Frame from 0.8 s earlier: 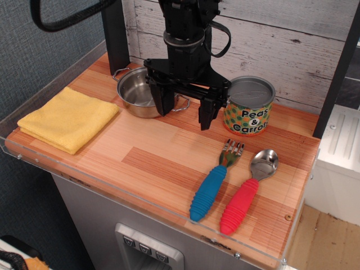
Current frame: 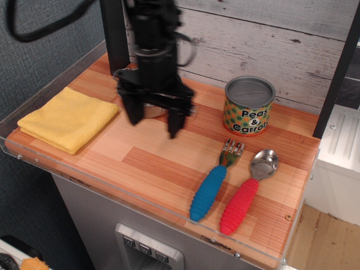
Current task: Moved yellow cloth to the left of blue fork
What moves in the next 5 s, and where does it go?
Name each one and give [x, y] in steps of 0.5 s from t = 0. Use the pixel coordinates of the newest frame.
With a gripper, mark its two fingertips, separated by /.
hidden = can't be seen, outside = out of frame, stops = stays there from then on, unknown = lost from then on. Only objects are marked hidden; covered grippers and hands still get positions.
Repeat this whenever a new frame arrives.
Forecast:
yellow cloth: [69, 119] [69, 119] [69, 119] [69, 119] [71, 119] [86, 126] [107, 134] [127, 143] [148, 151] [158, 157] [158, 157]
black robot gripper: [134, 124]/[173, 138] [100, 120]/[126, 130] [66, 117]/[79, 122] [55, 120]/[62, 123] [59, 127]/[66, 129] [76, 133]/[83, 135] [98, 140]/[105, 142] [117, 149]/[124, 151] [138, 156]/[145, 159] [147, 162]/[155, 164] [141, 153]/[161, 158]

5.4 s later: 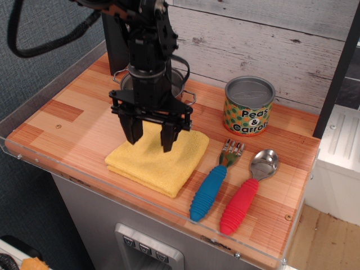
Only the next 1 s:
black robot gripper: [133, 143]/[167, 151] [114, 128]/[156, 138] [70, 111]/[114, 118]

